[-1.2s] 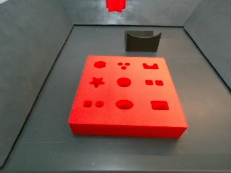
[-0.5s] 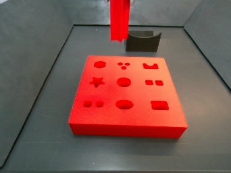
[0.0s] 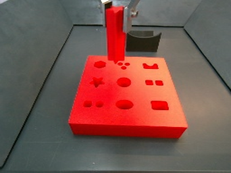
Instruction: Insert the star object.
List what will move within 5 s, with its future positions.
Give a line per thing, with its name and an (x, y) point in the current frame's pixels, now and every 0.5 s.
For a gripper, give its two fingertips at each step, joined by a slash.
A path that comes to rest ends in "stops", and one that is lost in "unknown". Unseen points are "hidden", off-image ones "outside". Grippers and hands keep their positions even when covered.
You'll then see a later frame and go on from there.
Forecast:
red star-shaped peg: (116, 35) (110, 45) (103, 56) (99, 61) (97, 63) (96, 63) (95, 65) (95, 65) (95, 67) (96, 69) hidden
gripper: (125, 30)/(109, 26) (121, 42)/(107, 36) (110, 56)/(95, 51) (107, 58)/(93, 53) (105, 60)/(91, 55) (103, 58)/(89, 53) (103, 61)/(89, 55) (102, 63)/(89, 57) (102, 63)/(89, 57) (104, 68)/(91, 63) (104, 74)/(92, 69)

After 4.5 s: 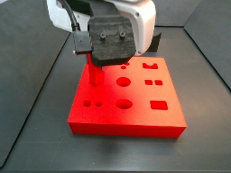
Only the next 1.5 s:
gripper: (104, 68)/(91, 63) (104, 74)/(92, 69) (103, 80)/(91, 73) (103, 79)/(92, 73)

